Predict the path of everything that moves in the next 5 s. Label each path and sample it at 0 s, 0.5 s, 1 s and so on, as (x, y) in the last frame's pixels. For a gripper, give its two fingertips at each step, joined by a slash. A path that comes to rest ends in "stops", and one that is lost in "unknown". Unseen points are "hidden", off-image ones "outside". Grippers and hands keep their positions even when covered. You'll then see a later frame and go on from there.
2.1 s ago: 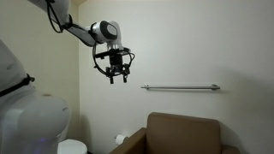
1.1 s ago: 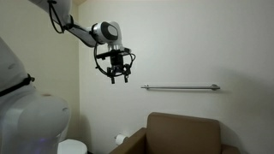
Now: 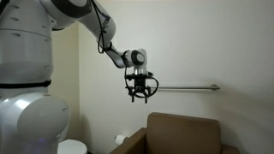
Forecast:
gripper: (146, 103)/(134, 102) (142, 119)/(131, 116) (139, 125)/(129, 120) (140, 130)/(130, 125) outside/(133, 147) outside outside outside outside outside outside

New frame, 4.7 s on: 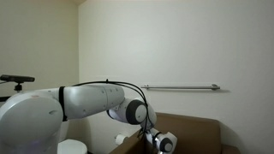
grey towel: hidden hidden hidden hidden (158, 151) (154, 149) (150, 146) (153, 148) (150, 147) (146, 139) (143, 130)
gripper: outside outside outside outside outside (151, 141)/(150, 141) (150, 140)/(149, 140) (151, 144)/(150, 143) (148, 146)/(147, 145) (146, 127)/(145, 127) (141, 115)/(140, 115)

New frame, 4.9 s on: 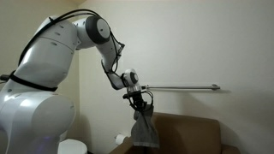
grey towel: (145, 129) (140, 133) (135, 136) (131, 139) (131, 140) stops
gripper: (143, 116)/(142, 116) (138, 116)/(136, 116) (135, 121)/(133, 121) (132, 129)/(131, 129) (133, 133)/(131, 133) (136, 133)/(130, 133) (139, 131)/(129, 131) (144, 127)/(134, 127) (152, 129)/(140, 128) (167, 138)/(155, 134) (187, 152)/(172, 147)

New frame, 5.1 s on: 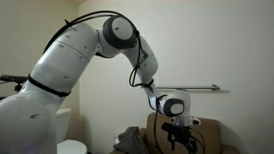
gripper: outside/(174, 150) outside/(175, 152) outside outside outside outside outside outside outside outside outside

